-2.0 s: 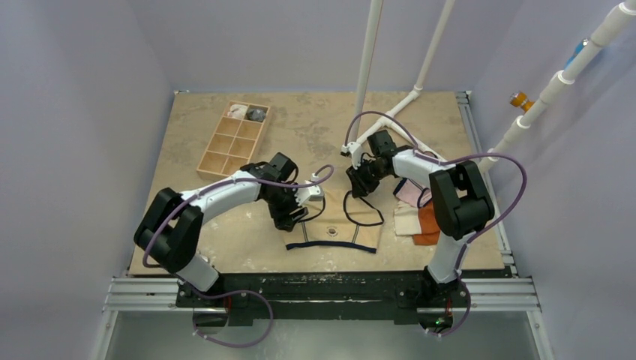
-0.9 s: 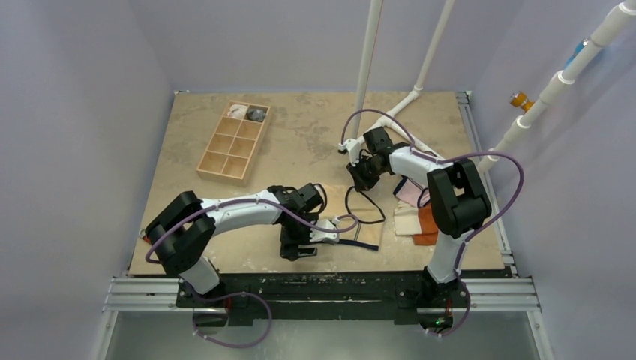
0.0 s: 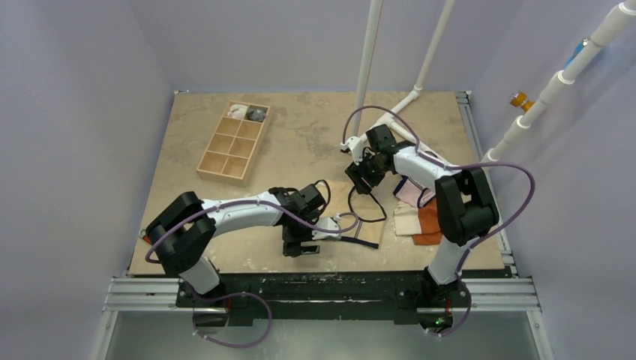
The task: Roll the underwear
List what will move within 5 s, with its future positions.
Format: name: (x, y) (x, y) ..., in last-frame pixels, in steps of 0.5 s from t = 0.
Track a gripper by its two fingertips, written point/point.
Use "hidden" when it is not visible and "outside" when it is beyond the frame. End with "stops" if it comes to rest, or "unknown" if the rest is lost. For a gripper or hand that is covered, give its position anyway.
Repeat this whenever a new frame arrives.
beige underwear with navy trim: (336, 214) (336, 214) (336, 214) (336, 214) (336, 214) (318, 210) (319, 210) (328, 214) (336, 218) stops
robot's left gripper: (296, 234)/(296, 256) (290, 211)/(296, 236) (277, 201)/(291, 215) (283, 215)/(291, 221) (292, 219)/(292, 219) (270, 203)/(270, 203) (290, 198)/(290, 198) (325, 206)/(325, 206) (347, 214)/(347, 214) (357, 224)/(357, 224) (359, 224)/(371, 228)
robot's right gripper: (358, 191)/(366, 181) (369, 200)/(378, 189) (371, 206)/(379, 195) (371, 206)/(379, 195) (371, 205)/(378, 195) (372, 203)/(380, 192) (378, 202)/(387, 192) (391, 199)/(401, 191) (395, 203)/(405, 195) stops

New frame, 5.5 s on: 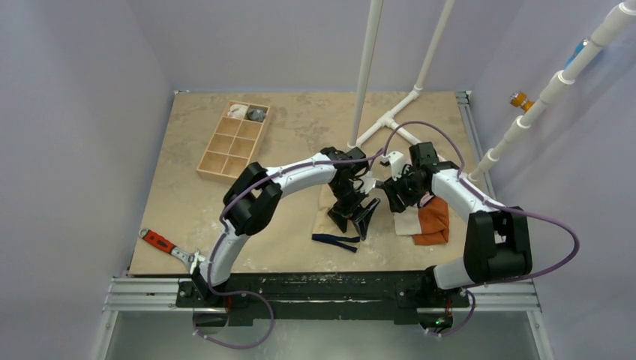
robot's left gripper: (348, 233)/(365, 239) (337, 228)/(346, 244) (319, 204)/(326, 224) (341, 231)/(342, 255) (357, 224)/(359, 251) (357, 227)/(359, 242) (361, 235)/(361, 235) (358, 245)/(358, 245) (356, 248)/(356, 248) stops
robot's right gripper: (392, 209)/(401, 201) (374, 192)/(381, 186) (348, 196)/(353, 190) (344, 198)/(345, 196) (345, 199)/(346, 198) (346, 199)/(346, 198) (347, 200)/(348, 199) (350, 201)/(351, 200) (352, 204)/(353, 201) (358, 203)/(362, 197) (358, 214)/(361, 210)

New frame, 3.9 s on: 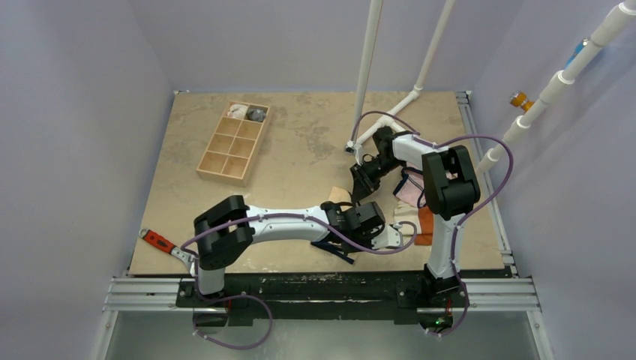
robot's left gripper: (357, 249)/(357, 249) (353, 246)/(353, 246) (353, 247)/(353, 247) (355, 250)/(355, 250) (357, 257)/(357, 257) (358, 260)/(358, 275) (357, 267)/(357, 290) (353, 252)/(354, 280) (327, 239)/(324, 266) (313, 246)/(307, 272) (314, 246)/(310, 270)
robot's right gripper: (351, 202)/(352, 201) (357, 202)/(361, 196) (358, 212)/(362, 208) (356, 215)/(360, 211) (356, 214)/(359, 211) (356, 214)/(359, 211) (356, 214)/(360, 211) (360, 198)/(364, 193) (343, 194)/(346, 187) (327, 205)/(329, 200) (328, 206)/(331, 201)

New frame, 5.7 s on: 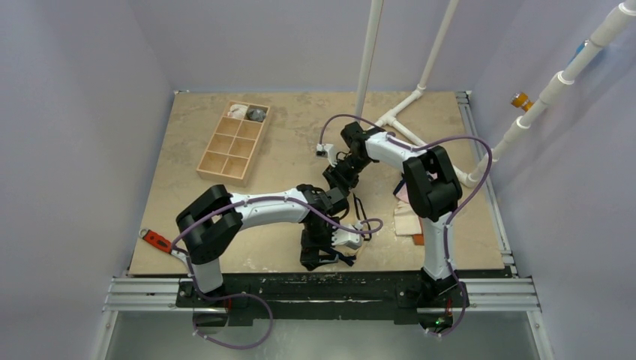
beige underwear with navy trim: (341, 228) (339, 228) (325, 217) (317, 211) (314, 211) (314, 211) (315, 214) (318, 227) (319, 235) stops
robot's left gripper: (314, 246)/(311, 271) (312, 243)/(311, 268) (294, 219)/(295, 243) (282, 194)/(287, 216) (261, 179)/(274, 196) (243, 181)/(259, 193) (246, 182)/(261, 193) (243, 179)/(258, 190) (242, 179)/(257, 191) (231, 180)/(248, 192) (219, 178)/(240, 190)
robot's right gripper: (334, 203)/(338, 196) (336, 191)/(341, 181) (355, 189)/(362, 180) (362, 201)/(369, 191) (328, 220)/(329, 204) (317, 241)/(315, 224) (314, 235)/(313, 229) (320, 251)/(320, 251) (310, 248)/(310, 248) (312, 234)/(311, 233) (305, 228)/(304, 224)

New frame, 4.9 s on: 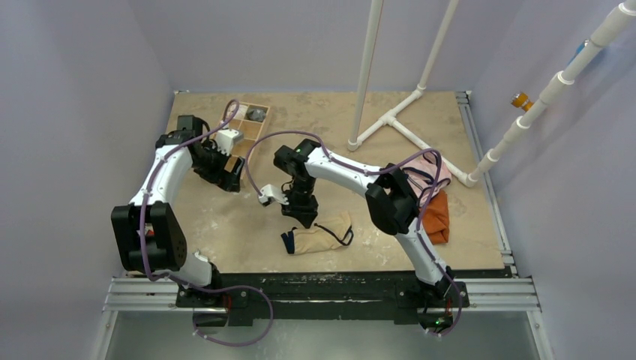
beige underwear with navy trim: (318, 236) (318, 236) (318, 236) (318, 236) (318, 236) (316, 234) (313, 233) (313, 233) (313, 231) (315, 220) (316, 209)
robot's left gripper: (220, 179)/(241, 190) (219, 180)/(240, 190) (230, 182)/(249, 192) (233, 184)/(251, 195) (234, 185)/(251, 196) (233, 185)/(251, 196) (233, 185)/(251, 196) (224, 178)/(245, 190) (214, 172)/(239, 181) (210, 173)/(236, 182) (208, 174)/(234, 182)
robot's right gripper: (306, 228)/(305, 225) (312, 218)/(311, 206) (326, 228)/(327, 214) (324, 233)/(325, 225) (321, 228)/(321, 228) (315, 226)/(315, 226) (313, 228)/(314, 222) (317, 220)/(318, 209) (336, 230)/(337, 224) (335, 205)/(335, 194) (330, 191)/(331, 176)

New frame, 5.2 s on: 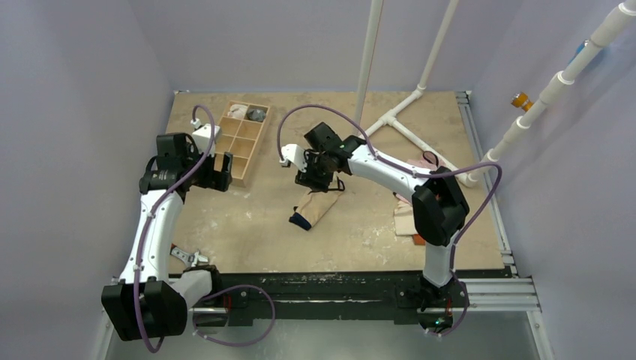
beige underwear with navy trim: (317, 204) (319, 205) (321, 208) (330, 211) (342, 214) (340, 209) (334, 201) (333, 201) stops
robot's left gripper: (204, 172)/(232, 180) (198, 172)/(227, 179) (199, 172)/(228, 179) (203, 173)/(231, 180) (211, 173)/(237, 182) (213, 173)/(238, 182) (211, 173)/(236, 182) (208, 173)/(234, 182) (217, 177)/(241, 186) (231, 182)/(252, 189) (233, 180)/(254, 188)
robot's right gripper: (313, 189)/(315, 176) (300, 213)/(302, 207) (304, 218)/(305, 211) (334, 229)/(333, 215) (336, 223)/(337, 209) (346, 204)/(351, 193) (333, 195)/(337, 184) (327, 193)/(327, 179) (336, 207)/(337, 190) (333, 229)/(333, 214) (334, 233)/(334, 219)

